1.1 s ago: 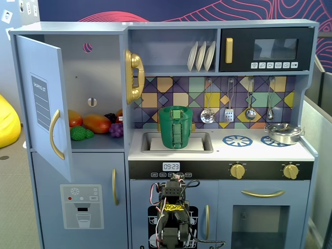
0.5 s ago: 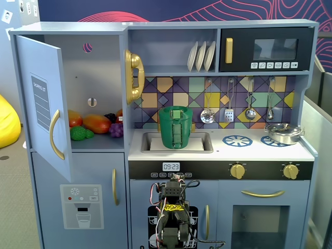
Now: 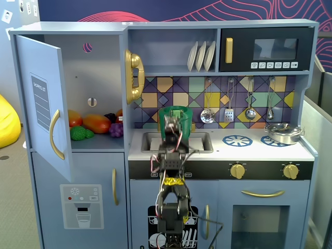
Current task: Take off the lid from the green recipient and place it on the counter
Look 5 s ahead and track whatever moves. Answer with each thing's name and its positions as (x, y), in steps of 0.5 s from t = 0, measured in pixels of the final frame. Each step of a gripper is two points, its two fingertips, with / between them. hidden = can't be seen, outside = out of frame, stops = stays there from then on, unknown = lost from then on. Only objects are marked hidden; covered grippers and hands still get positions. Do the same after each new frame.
green lid: (175, 113) (175, 113) (175, 113) (175, 113) (175, 113) (182, 109) (205, 118) (237, 135) (238, 143) (236, 144) (236, 144)
black gripper: (169, 139)/(174, 139) (166, 120)/(175, 120) (169, 114)/(184, 115) (171, 112)/(185, 113) (172, 112)/(182, 113) (175, 110)/(185, 110) (196, 117)/(205, 118) (226, 133)/(234, 135) (226, 141)/(236, 144) (217, 138)/(227, 141) (199, 149)/(208, 151)

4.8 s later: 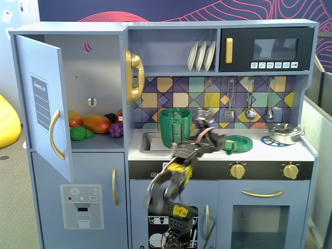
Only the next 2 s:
black gripper: (211, 134)/(222, 137) (182, 171)/(186, 172) (173, 192)/(176, 192) stops

